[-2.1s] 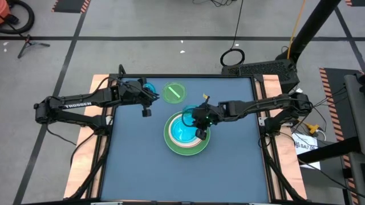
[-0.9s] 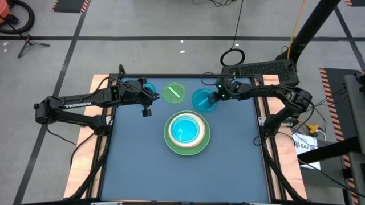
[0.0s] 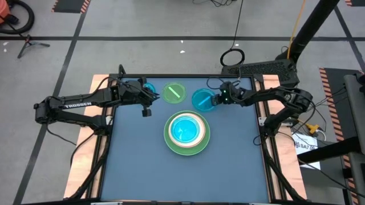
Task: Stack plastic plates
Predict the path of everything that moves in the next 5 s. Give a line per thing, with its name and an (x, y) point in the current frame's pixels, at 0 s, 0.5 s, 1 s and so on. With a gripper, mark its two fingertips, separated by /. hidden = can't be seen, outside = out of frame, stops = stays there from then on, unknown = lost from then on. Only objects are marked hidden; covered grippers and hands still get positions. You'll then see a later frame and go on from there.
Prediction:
translucent blue plastic plate: (204, 100) (203, 102) (201, 96) (196, 110) (189, 123) (186, 128) stops
robot's left gripper: (159, 95)/(160, 97) (159, 95)/(160, 97) (159, 95)/(160, 97) (159, 95)/(160, 97) (160, 94)/(160, 96) (160, 94)/(160, 96) (160, 94)/(160, 96) (161, 94)/(162, 96) (169, 82)/(170, 84) (148, 87)/(149, 88) (150, 93)/(151, 95)
robot's right gripper: (214, 99)/(217, 98) (214, 99)/(214, 99) (212, 92)/(212, 92) (204, 100)/(204, 100) (198, 115)/(198, 115) (198, 118)/(199, 116) (198, 117)/(199, 114) (206, 118)/(207, 114) (215, 106)/(216, 101) stops

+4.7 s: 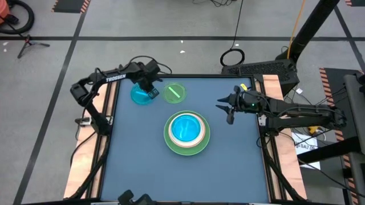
translucent blue plastic plate: (143, 93) (143, 93) (143, 93) (143, 93) (143, 93) (143, 93) (144, 93) (144, 92) (161, 104) (177, 116) (182, 122)
robot's left gripper: (148, 89)/(149, 90) (150, 95)/(151, 97) (148, 102)/(148, 102) (148, 98)/(151, 102) (151, 98)/(153, 102) (150, 97)/(152, 101) (150, 101)/(150, 102) (149, 99)/(149, 99) (156, 98)/(156, 98) (171, 123)/(171, 123) (173, 130)/(173, 130)

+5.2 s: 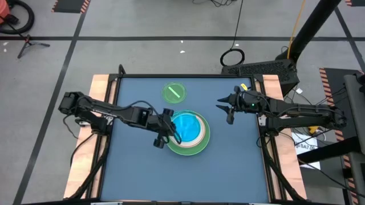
robot's left gripper: (175, 131)/(175, 131) (176, 133)/(176, 133) (177, 131)/(176, 135) (178, 126)/(176, 131) (169, 106)/(169, 110) (161, 86)/(163, 89) (164, 90)/(166, 92) (161, 87)/(164, 89) stops

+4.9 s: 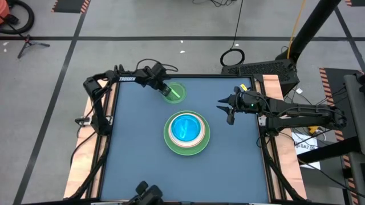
translucent green plastic plate: (174, 93) (173, 92) (174, 93) (176, 90) (181, 108) (185, 124) (186, 127) stops
robot's left gripper: (162, 86)/(165, 89) (164, 87)/(165, 89) (166, 86)/(166, 86) (168, 76)/(168, 76) (178, 107)/(178, 107) (179, 110)/(180, 112) (172, 109)/(173, 114) (155, 110)/(156, 115) (145, 108)/(145, 113) (144, 111)/(145, 115) (146, 113)/(147, 117)
robot's right gripper: (217, 106)/(218, 101) (217, 106)/(218, 101) (217, 106)/(218, 101) (217, 106)/(218, 102) (217, 106)/(218, 102) (217, 106)/(218, 102) (218, 107)/(219, 102) (225, 108)/(226, 103) (231, 108)/(232, 103) stops

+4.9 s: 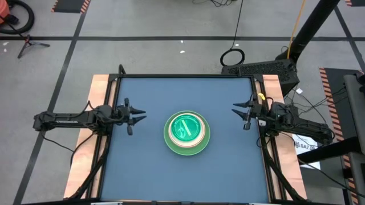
robot's right gripper: (232, 109)/(233, 105) (232, 108)/(233, 103) (229, 112)/(230, 110) stops

